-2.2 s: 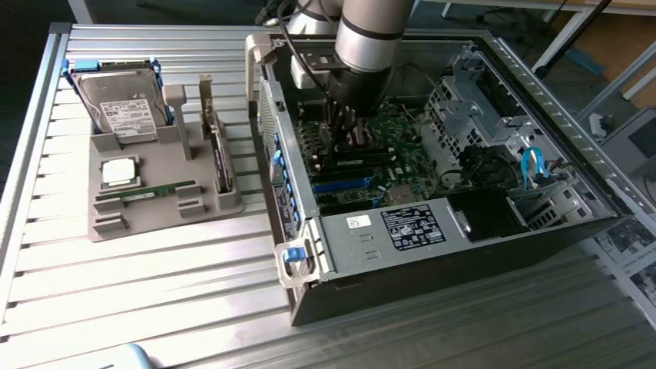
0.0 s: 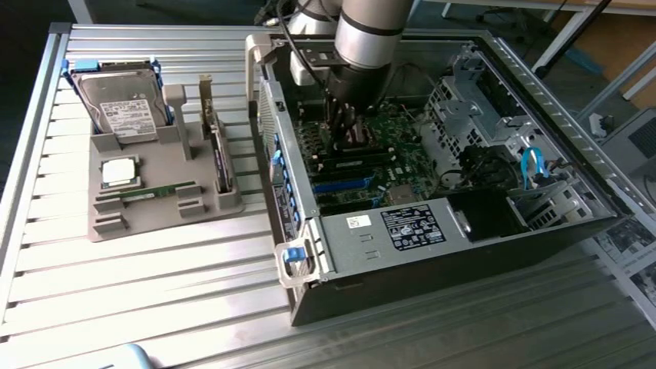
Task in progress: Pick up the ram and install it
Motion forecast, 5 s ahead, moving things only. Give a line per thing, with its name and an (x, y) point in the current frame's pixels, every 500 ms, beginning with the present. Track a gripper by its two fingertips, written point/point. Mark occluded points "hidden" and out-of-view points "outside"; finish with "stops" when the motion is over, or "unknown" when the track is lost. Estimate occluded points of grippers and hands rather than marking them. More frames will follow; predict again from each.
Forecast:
gripper: (336, 155)/(336, 155) (339, 151)/(339, 152) (347, 150)/(347, 151) (354, 149)/(354, 150) (360, 148)/(360, 148) (365, 146)/(365, 146) (370, 141)/(370, 141) (374, 137)/(374, 137) (377, 134)/(377, 134) (381, 131)/(381, 131) (384, 130)/(384, 130)

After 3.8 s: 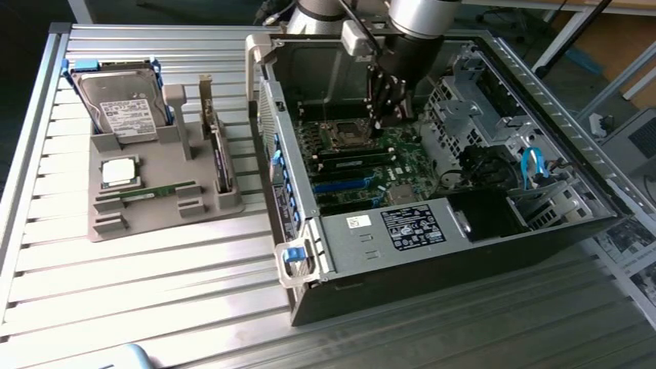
gripper: (376, 135)/(376, 135) (379, 132)/(380, 133) (383, 130)/(383, 130) (386, 129)/(386, 129) (390, 128)/(390, 129) (393, 127)/(393, 127) stops

